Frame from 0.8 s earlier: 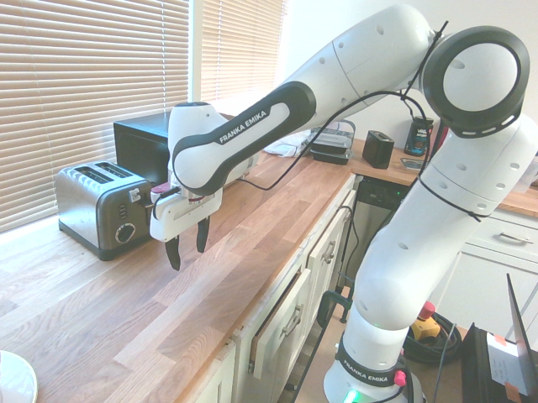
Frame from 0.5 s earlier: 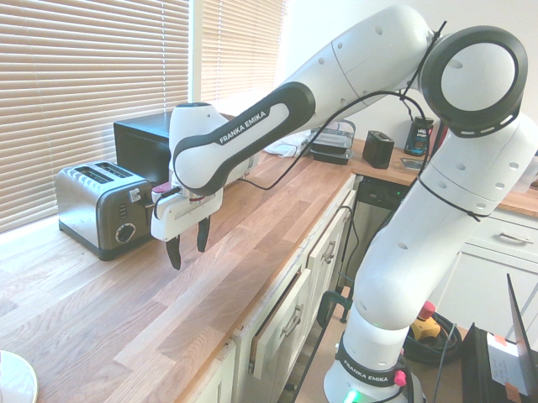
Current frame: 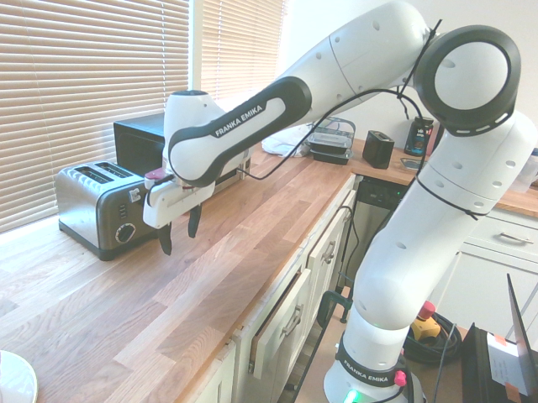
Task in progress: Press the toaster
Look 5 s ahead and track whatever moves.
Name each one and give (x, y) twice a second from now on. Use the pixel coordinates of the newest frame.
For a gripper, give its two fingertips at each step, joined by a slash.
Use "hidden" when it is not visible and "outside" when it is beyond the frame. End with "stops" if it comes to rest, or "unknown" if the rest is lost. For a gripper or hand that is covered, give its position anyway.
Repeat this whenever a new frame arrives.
robot gripper: (168, 255)/(192, 238) (134, 228)/(161, 215) (128, 218)/(157, 206) (124, 210)/(154, 199) (126, 206)/(156, 196) (129, 206)/(157, 196) (135, 204)/(154, 199) (141, 202)/(152, 198) (146, 199)/(151, 197) (151, 197)/(155, 196) (146, 202)/(151, 201)

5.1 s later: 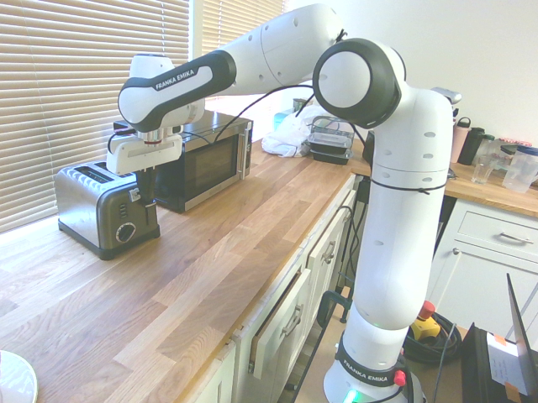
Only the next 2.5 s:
toaster lever: (150, 204) (150, 207) (150, 211) (150, 214) (150, 218) (150, 221)
robot gripper: (145, 203)/(150, 201) (146, 207)/(151, 205) (147, 210)/(152, 208) (147, 214)/(152, 212) (147, 217)/(152, 215) (147, 221)/(152, 219)

